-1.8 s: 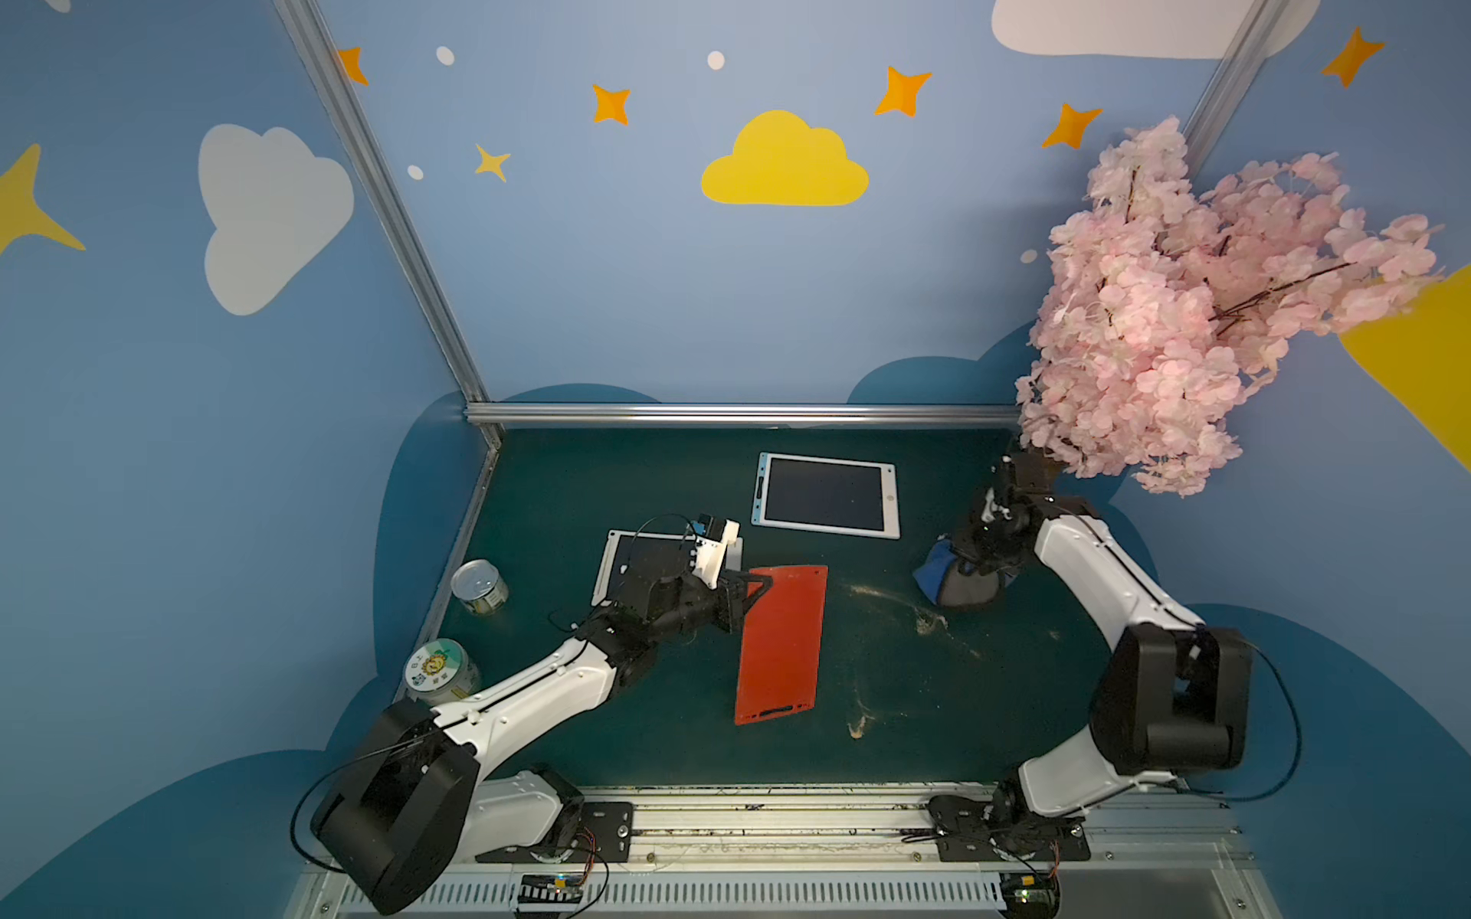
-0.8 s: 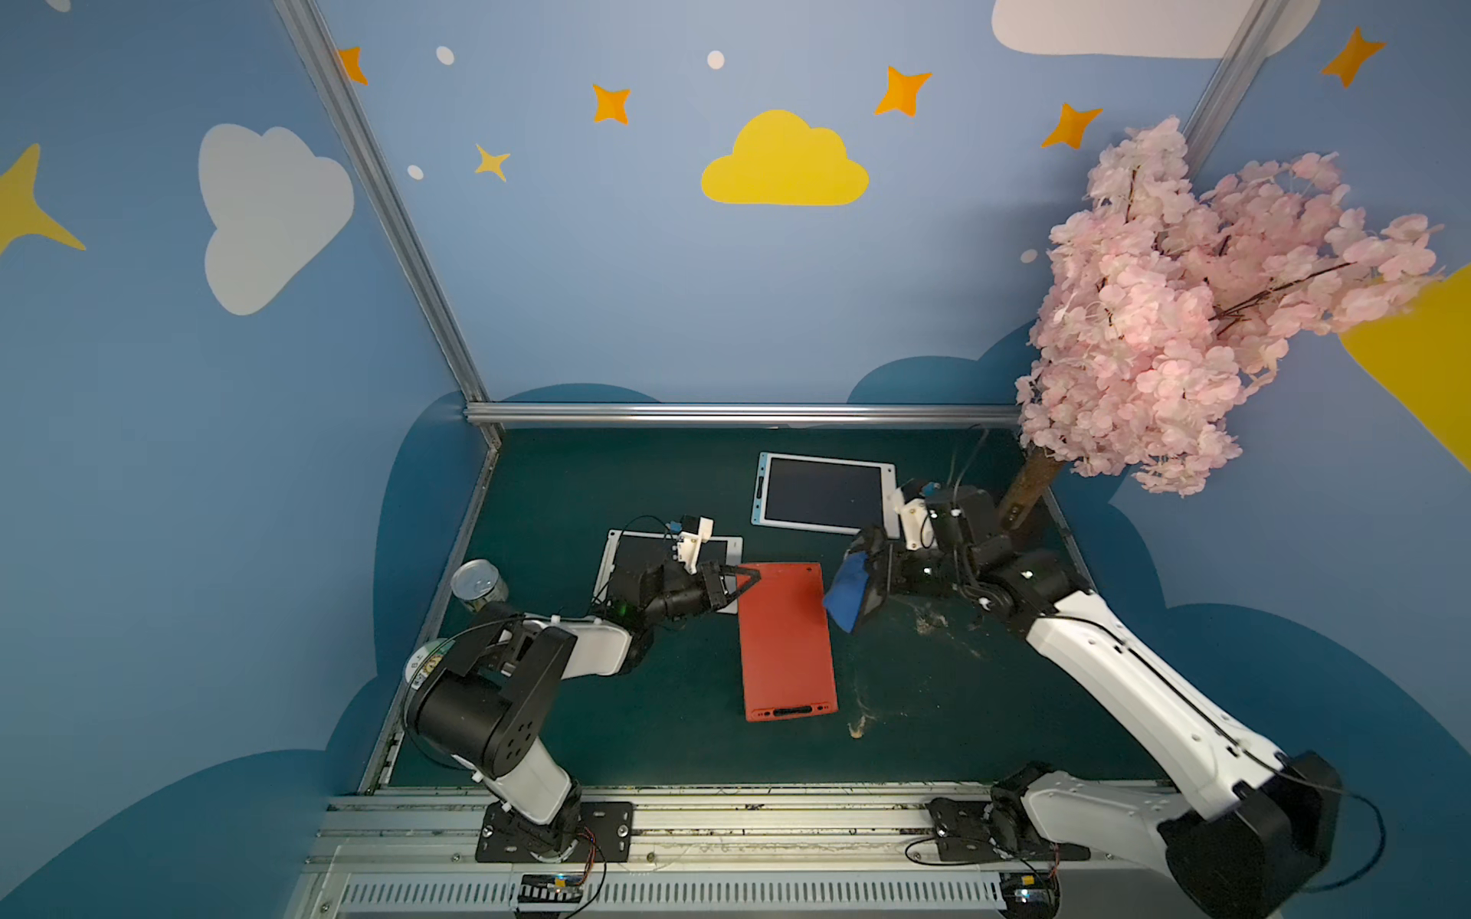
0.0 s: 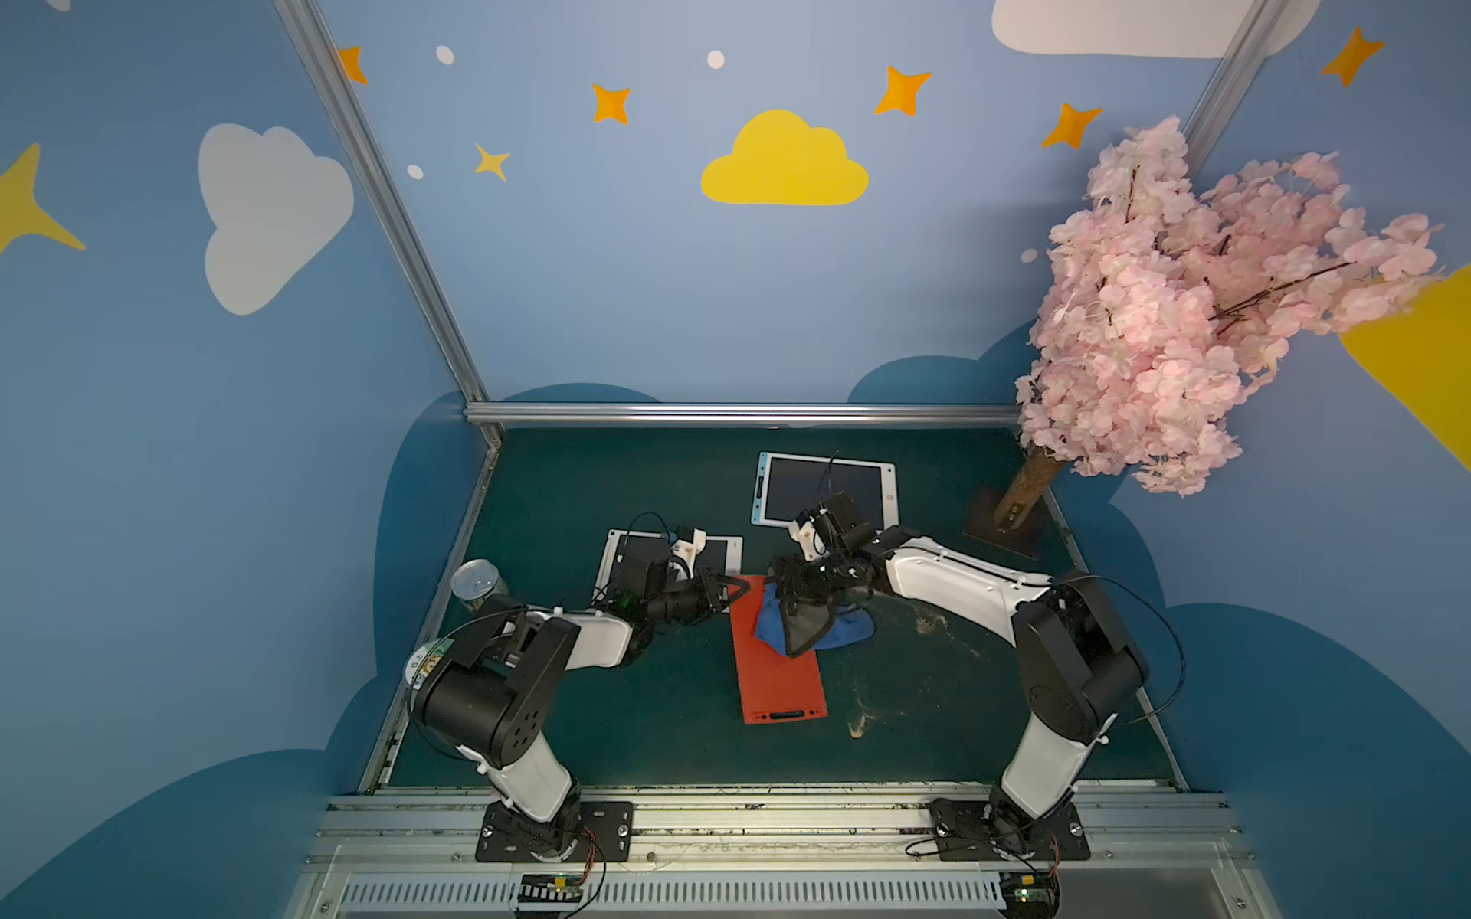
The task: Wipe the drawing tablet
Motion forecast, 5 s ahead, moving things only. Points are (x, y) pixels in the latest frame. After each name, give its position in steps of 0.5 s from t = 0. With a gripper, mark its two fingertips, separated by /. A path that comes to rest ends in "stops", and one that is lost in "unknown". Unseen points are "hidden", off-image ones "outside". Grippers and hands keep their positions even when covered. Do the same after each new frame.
red drawing tablet: (777, 648) (774, 645) (774, 649) (773, 656) (774, 657) (785, 635) (797, 607) stops
blue and grey cloth: (809, 620) (793, 606) (814, 608) (785, 644) (759, 698) (771, 676) (789, 633) (826, 628) (843, 645) (858, 654) (846, 620)
right gripper: (784, 586)/(791, 593) (761, 571)/(768, 580) (781, 578)/(788, 586) (751, 610)/(758, 619) (726, 661)/(733, 671) (750, 635)/(755, 644) (782, 586)/(785, 596) (814, 589)/(818, 598) (820, 608)/(826, 617) (828, 617)/(835, 626) (817, 583)/(824, 592)

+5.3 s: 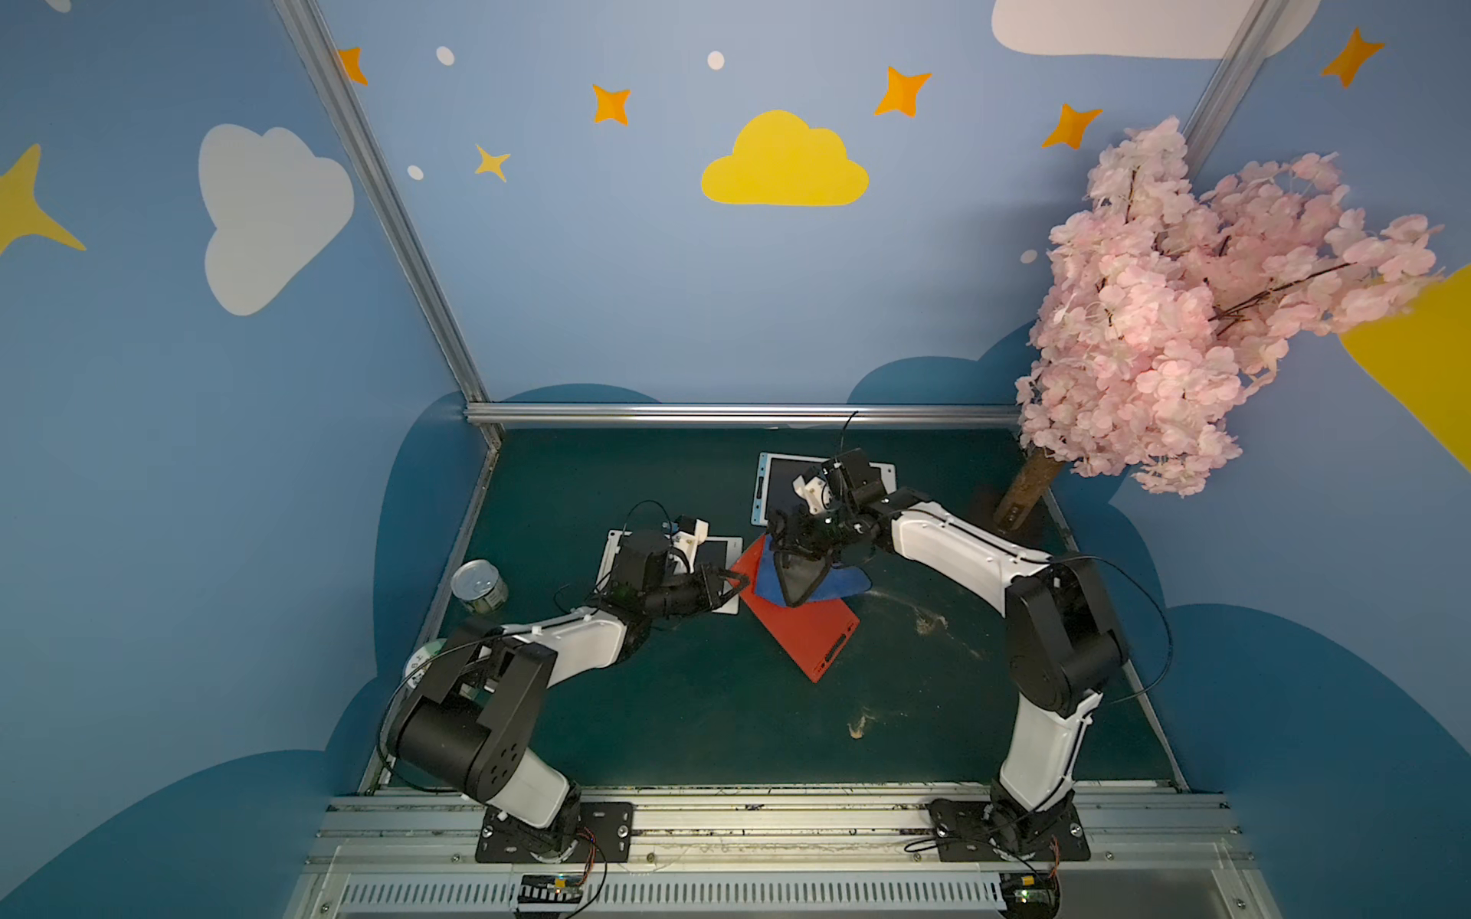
blue and grey cloth: (804, 574) (850, 632) (816, 669) (834, 679) (854, 658) (814, 600) (792, 598) (845, 647) (791, 576) (749, 559) (820, 573)
right gripper: (777, 540)/(784, 549) (816, 597)/(823, 607) (775, 632)/(781, 641) (795, 642)/(802, 651) (815, 619)/(822, 628) (780, 563)/(787, 572) (755, 563)/(762, 572) (808, 607)/(815, 616) (754, 542)/(761, 551) (722, 538)/(729, 547) (793, 542)/(800, 551)

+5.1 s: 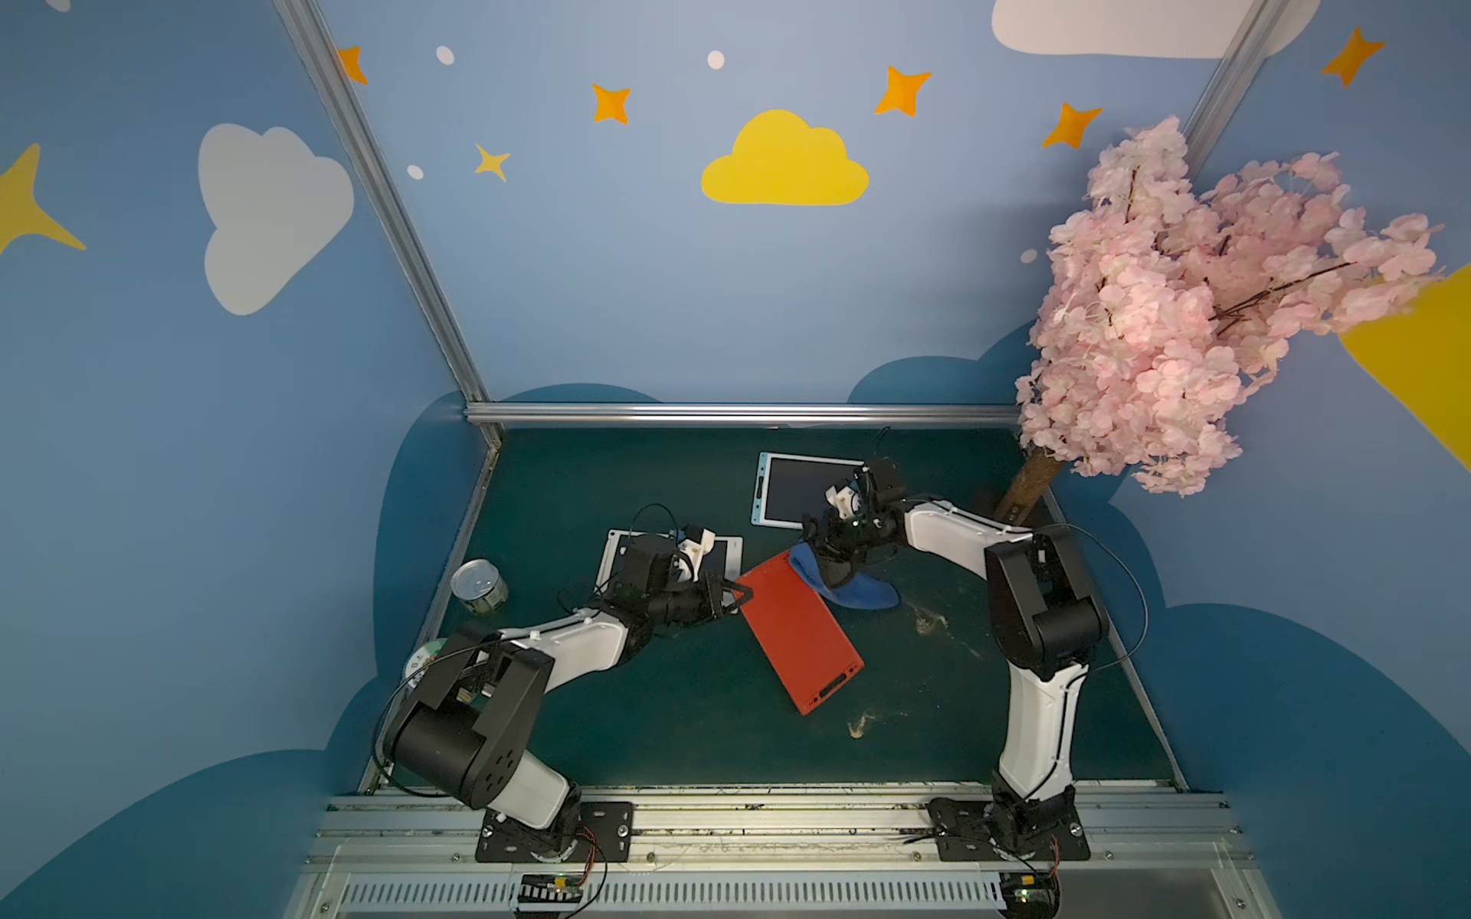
red drawing tablet: (798, 630) (795, 609) (821, 524) (779, 473) (708, 462) (688, 469) (684, 479) stops
blue and grey cloth: (841, 577) (873, 524) (984, 586) (968, 622) (954, 642) (950, 646) (949, 646) (943, 642) (849, 589) (789, 590) (782, 593)
left gripper: (752, 590)/(749, 597) (752, 574)/(749, 584) (786, 510)/(781, 519) (768, 488)/(771, 497) (739, 466)/(740, 473) (730, 468)/(730, 476) (727, 472)/(727, 483) (722, 466)/(722, 489) (628, 487)/(628, 516) (604, 490)/(604, 522) (607, 501)/(606, 529)
right gripper: (814, 542)/(821, 551) (892, 489)/(892, 501) (1011, 570)/(1009, 581) (995, 601)/(992, 613) (980, 625)/(976, 636) (977, 630)/(972, 641) (977, 630)/(972, 641) (970, 625)/(965, 637) (863, 562)/(862, 573) (795, 564)/(801, 573) (785, 570)/(793, 577)

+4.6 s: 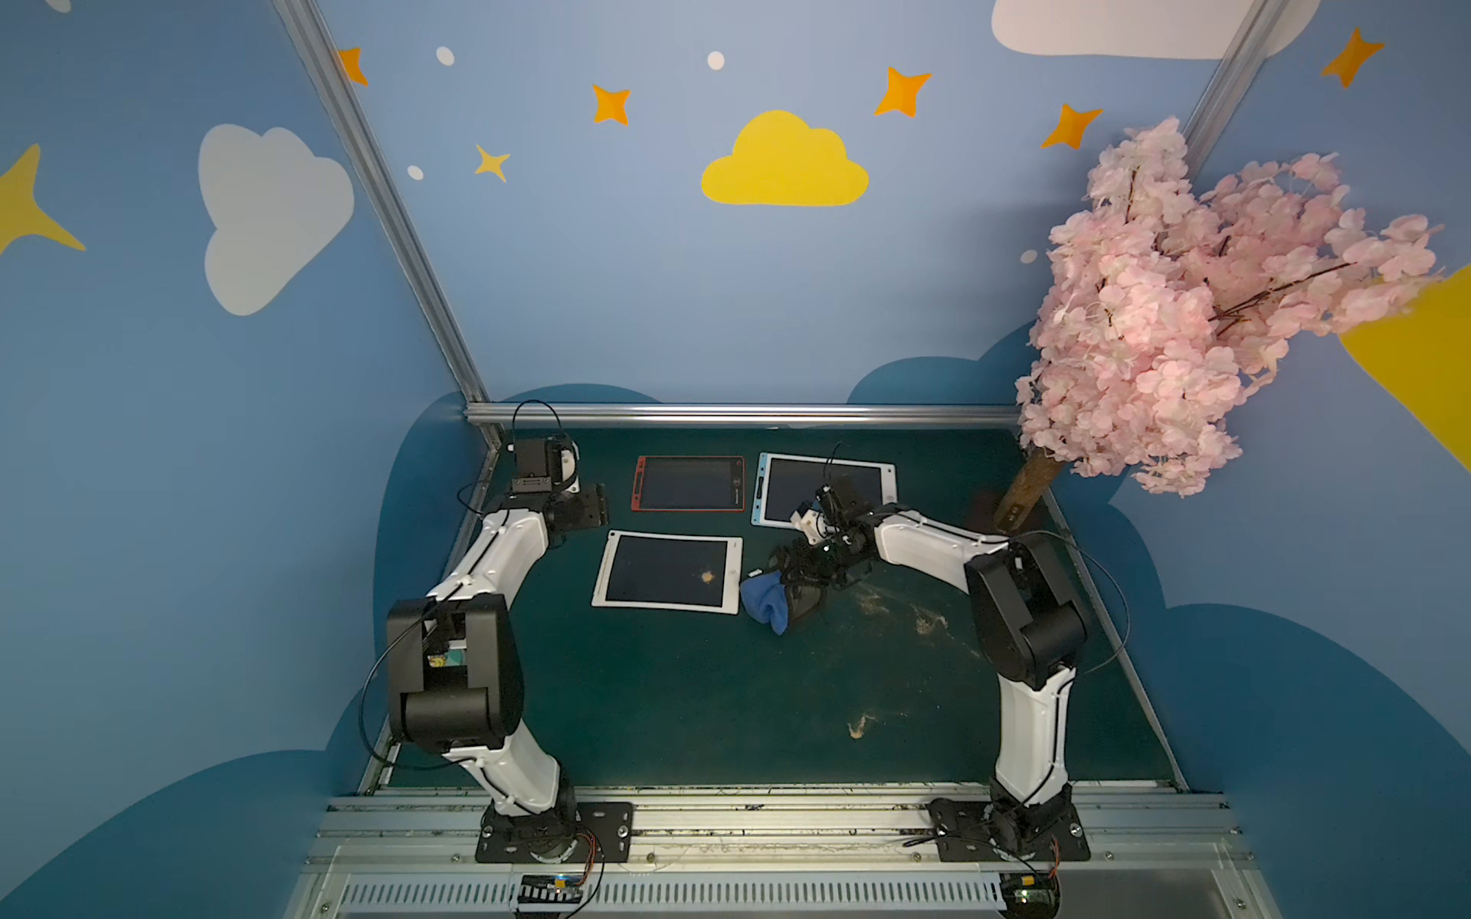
white drawing tablet: (669, 572) (669, 572) (669, 572) (671, 572) (681, 574) (704, 585) (730, 599) (735, 602) stops
blue and grey cloth: (779, 593) (783, 593) (787, 593) (791, 593) (793, 595) (809, 605) (828, 618) (836, 634) (839, 646) stops
left gripper: (602, 489)/(602, 522) (609, 503)/(606, 531) (615, 517)/(610, 540) (624, 530)/(616, 548) (638, 538)/(629, 557) (664, 550)/(655, 568) (693, 563)/(684, 581) (698, 571)/(690, 591) (693, 575)/(687, 596) (690, 591)/(685, 610) (697, 613)/(692, 632)
right gripper: (784, 567)/(791, 577) (785, 571)/(793, 577) (787, 574)/(796, 578) (789, 577)/(799, 579) (794, 579)/(804, 581) (813, 589)/(822, 591) (835, 602)/(844, 604) (843, 617)/(852, 620) (846, 630)/(855, 632) stops

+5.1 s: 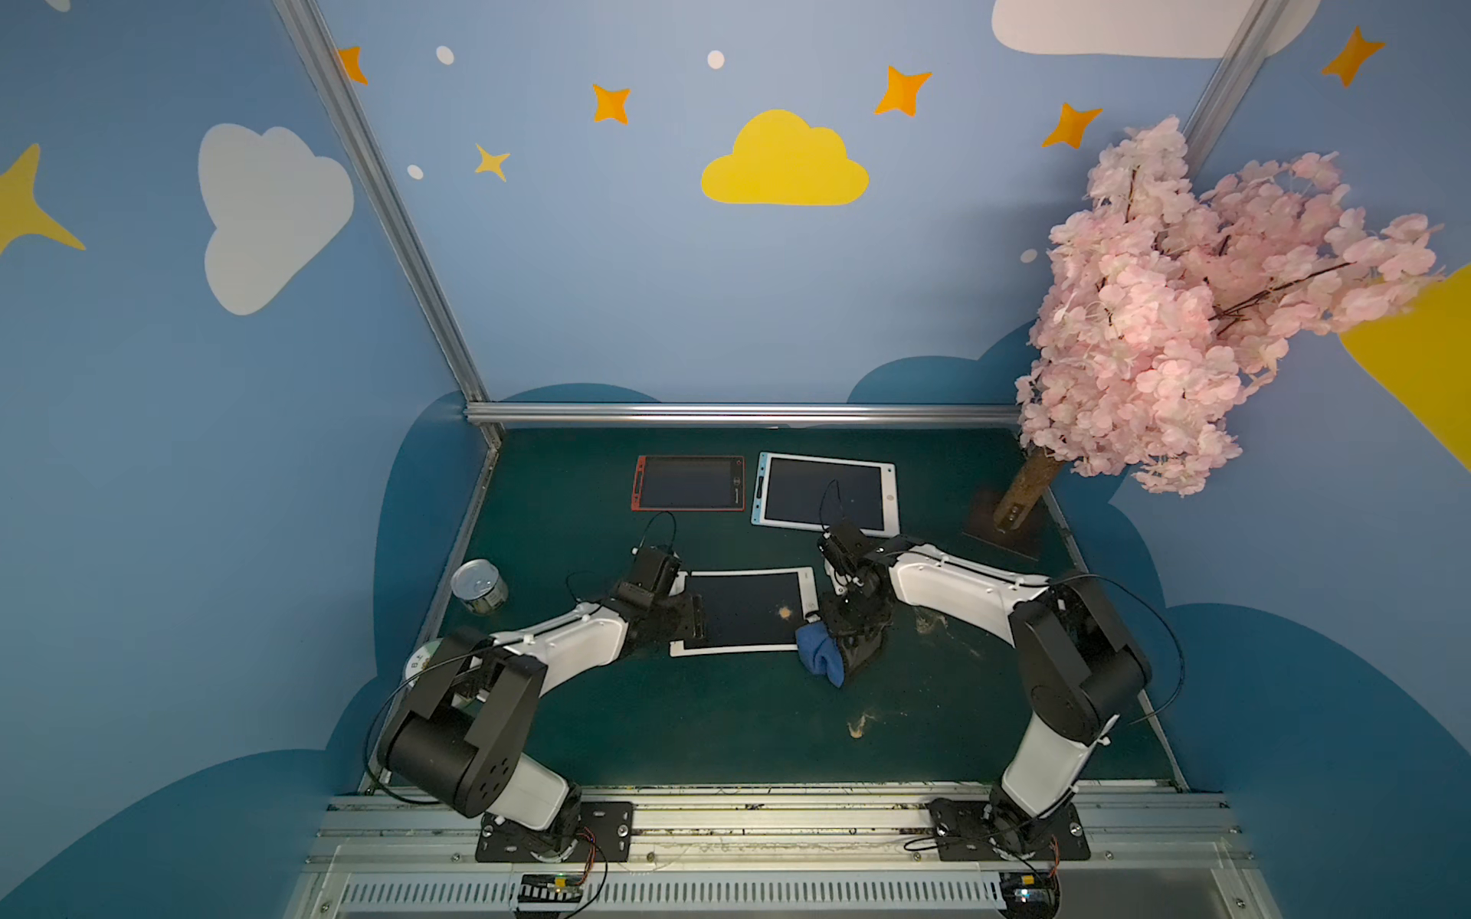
white drawing tablet: (745, 611) (735, 636) (734, 648) (743, 646) stops
blue and grey cloth: (839, 648) (829, 685) (828, 702) (843, 679) (859, 643) (868, 610) (869, 597) (881, 589) (887, 590) (893, 592) (878, 596)
left gripper: (699, 618)/(694, 636) (693, 638)/(688, 657) (693, 649)/(688, 668) (716, 636)/(709, 656) (760, 607)/(753, 630) (815, 577)/(808, 603) (868, 560)/(864, 584) (879, 561)/(876, 572) (893, 572)/(891, 581) (907, 584)/(905, 591) (884, 584)/(886, 593)
right gripper: (843, 630)/(853, 632) (836, 670)/(846, 672) (837, 686)/(846, 689) (851, 660)/(859, 664) (871, 620)/(875, 628) (884, 584)/(884, 596) (887, 572)/(887, 586) (907, 561)/(905, 589) (916, 564)/(913, 593) (925, 567)/(920, 597) (924, 584)/(922, 608)

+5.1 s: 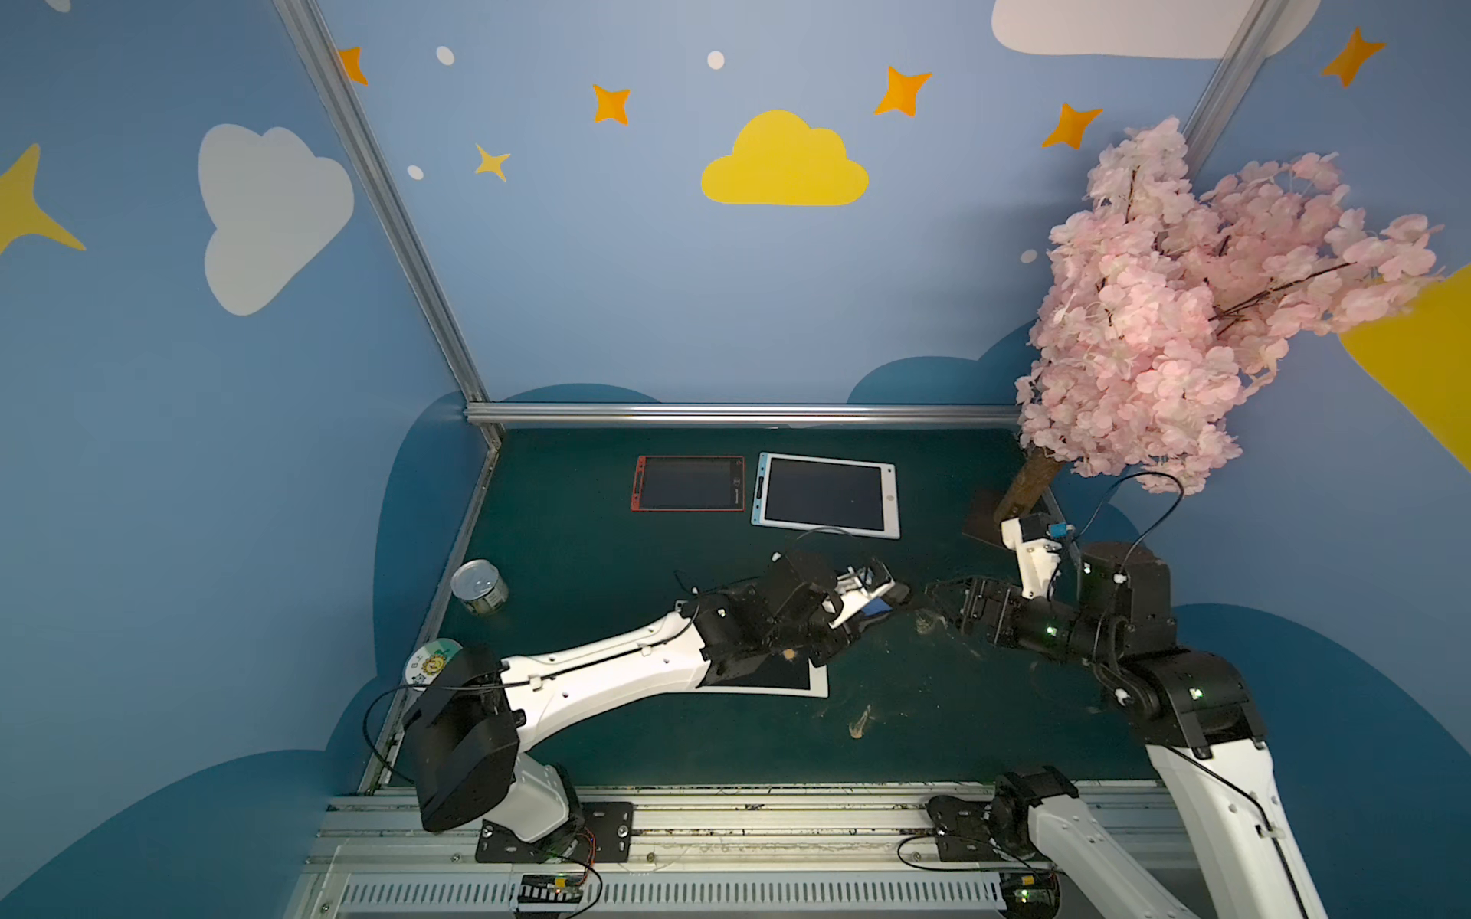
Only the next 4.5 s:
blue and grey cloth: (873, 597) (860, 618) (881, 610) (905, 637) (926, 664) (931, 636) (945, 616) (924, 585) (900, 574) (880, 600)
left gripper: (878, 584)/(880, 593) (846, 641)/(853, 648) (880, 633)/(886, 640) (909, 652)/(912, 660) (931, 680)/(931, 687) (906, 625)/(912, 636) (809, 609)/(846, 602) (834, 574)/(861, 621) (842, 591)/(876, 655) (860, 595)/(876, 620)
right gripper: (924, 588)/(922, 611) (906, 600)/(912, 623) (902, 613)/(909, 641) (902, 606)/(908, 631) (908, 602)/(912, 618) (924, 588)/(926, 597) (959, 565)/(959, 574) (920, 527)/(920, 536) (885, 513)/(885, 520) (850, 554)/(850, 561)

